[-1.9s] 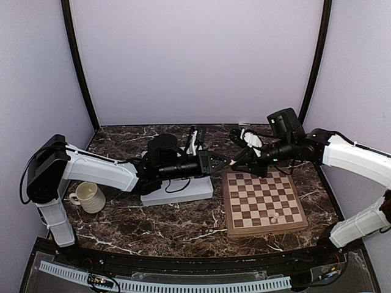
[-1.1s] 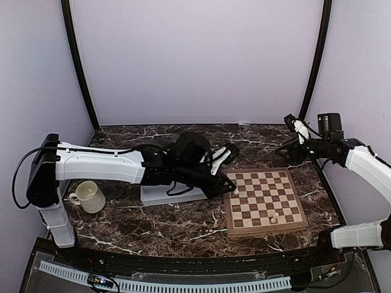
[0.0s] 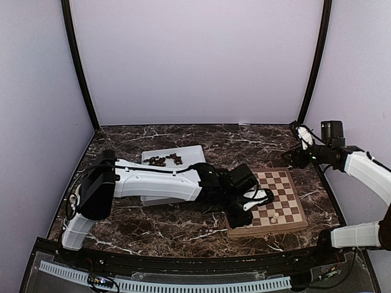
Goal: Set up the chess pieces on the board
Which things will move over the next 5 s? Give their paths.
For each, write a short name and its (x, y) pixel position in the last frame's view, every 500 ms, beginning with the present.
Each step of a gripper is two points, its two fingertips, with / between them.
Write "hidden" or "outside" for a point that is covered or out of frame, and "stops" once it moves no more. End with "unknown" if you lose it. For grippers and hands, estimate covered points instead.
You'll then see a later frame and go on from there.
robot's left gripper: (249, 221)/(250, 223) (248, 219)/(249, 222) (247, 219)/(249, 224) (248, 219)/(249, 223) (248, 217)/(253, 229) (189, 151)/(201, 158) (167, 158)/(175, 161) (170, 169)/(176, 172) (172, 174)/(178, 177) (174, 175)/(178, 178) (172, 178)/(176, 181)
robot's right gripper: (282, 155)/(290, 149) (281, 156)/(290, 150) (281, 156)/(290, 150) (281, 157)/(290, 150) (280, 157)/(289, 151) (278, 159)/(286, 153) (265, 159)/(269, 154) (265, 164)/(268, 159) (263, 166)/(267, 161) (252, 164)/(254, 159) (239, 163)/(242, 157)

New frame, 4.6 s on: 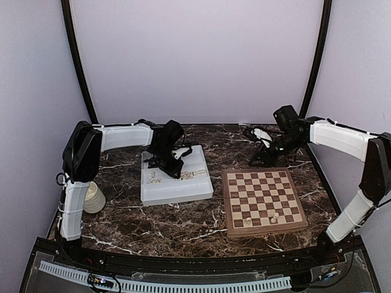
white chess pawn: hidden hidden hidden (184, 162) (185, 162) (186, 162) (193, 157) (219, 155) (231, 194) hidden hidden
white chess bishop: (180, 175) (180, 175) (181, 173) (182, 169) (185, 168) (185, 168) (183, 167) (179, 171) stops
robot's left gripper: (174, 175)/(178, 178) (173, 179)/(175, 181) (168, 179)/(171, 180) (177, 168)/(179, 170) (180, 168)/(182, 170) (181, 169)/(182, 170) (177, 168)/(179, 169) (174, 175)/(176, 176) stops
robot's right gripper: (249, 164)/(252, 159) (238, 163)/(240, 157) (221, 153)/(224, 151) (194, 155)/(198, 156) (188, 156)/(190, 159) (188, 158)/(189, 159) (192, 153)/(193, 153) (218, 152)/(219, 151) (233, 195)/(233, 193) (235, 210)/(234, 207) (237, 216)/(236, 213)

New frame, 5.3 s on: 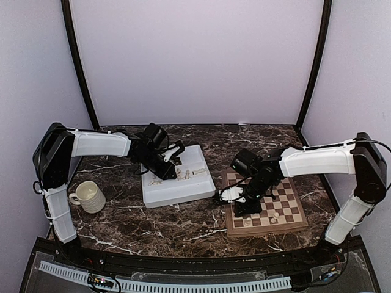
white chess bishop: (178, 172) (178, 173) (179, 168) (182, 151) (186, 137) (191, 136) (194, 139) (194, 138) (194, 139) (192, 143) (185, 145)
robot's left gripper: (173, 176)/(175, 177) (173, 176)/(175, 177) (174, 173)/(176, 175) (179, 152)/(180, 153) (185, 141)/(186, 141) (190, 143)/(191, 143) (194, 146)/(195, 146) (194, 146)/(195, 146) (194, 146)/(194, 146) (192, 152)/(193, 152) (178, 147)/(180, 148)
robot's right gripper: (237, 216)/(236, 213) (237, 218)/(236, 210) (218, 173)/(219, 168) (200, 157)/(202, 161) (200, 143)/(199, 151) (199, 139)/(197, 148) (198, 137)/(195, 147) (198, 138)/(196, 145) (203, 135)/(201, 140) (203, 136)/(201, 141) (204, 138)/(202, 143)

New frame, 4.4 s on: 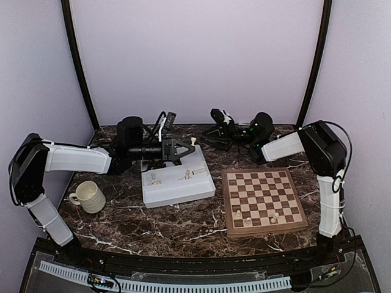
white chess bishop: (193, 142) (186, 145) (185, 157) (188, 167) hidden (200, 164) (206, 147) (207, 140) (206, 140) (207, 143) (208, 145)
robot's left gripper: (193, 150)/(194, 150) (177, 147)/(179, 147) (181, 164)/(182, 164) (184, 172)/(185, 171) (188, 179)/(189, 178) (188, 177)/(189, 175) (188, 138)/(193, 141) (197, 139)/(203, 143) (202, 137)/(206, 140) (205, 138)/(207, 140) (207, 140)/(208, 141)
robot's right gripper: (203, 135)/(201, 140) (203, 140)/(201, 145) (211, 125)/(214, 118) (204, 165)/(200, 151) (196, 177)/(191, 167) (199, 174)/(197, 169) (211, 154)/(212, 151) (208, 149)/(208, 147) stops

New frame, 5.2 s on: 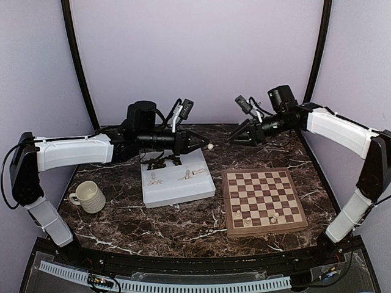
white chess bishop: (208, 146) (234, 165) (254, 213) hidden hidden hidden (257, 221) stops
robot's left gripper: (207, 141)/(208, 142) (234, 159)/(235, 161) (256, 207)/(258, 210) (266, 207)/(268, 210) (260, 219)/(261, 222) (259, 218)/(261, 222) (261, 211)/(265, 221) (242, 163)/(251, 175) (160, 167)/(168, 170) (150, 156)/(157, 156) (148, 175)/(156, 175)
robot's right gripper: (230, 141)/(230, 137) (285, 146)/(289, 144) (289, 148)/(294, 144) (288, 149)/(294, 144) (288, 150)/(294, 145) (288, 151)/(293, 146) (287, 151)/(293, 146) (287, 152)/(292, 147) (285, 155)/(291, 151) stops

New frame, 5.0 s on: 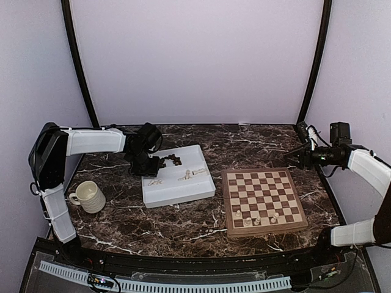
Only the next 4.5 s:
white chess pawn: hidden hidden hidden hidden hidden (187, 174) (191, 179) hidden hidden (207, 156)
robot's left gripper: (148, 175)/(156, 175) (150, 178)/(158, 179) (153, 179)/(157, 179) (155, 174)/(158, 174) (168, 177)/(170, 177) (183, 176)/(184, 176) (189, 183)/(190, 182) (190, 185)/(190, 185) (185, 174)/(188, 174) (195, 154)/(200, 160)
robot's right gripper: (285, 157)/(290, 152) (285, 157)/(290, 153) (284, 157)/(290, 153) (284, 157)/(289, 153) (274, 160)/(278, 153) (224, 174)/(222, 159) (198, 182)/(193, 166) (194, 186)/(192, 179) (202, 185)/(201, 181) (207, 168)/(206, 166)

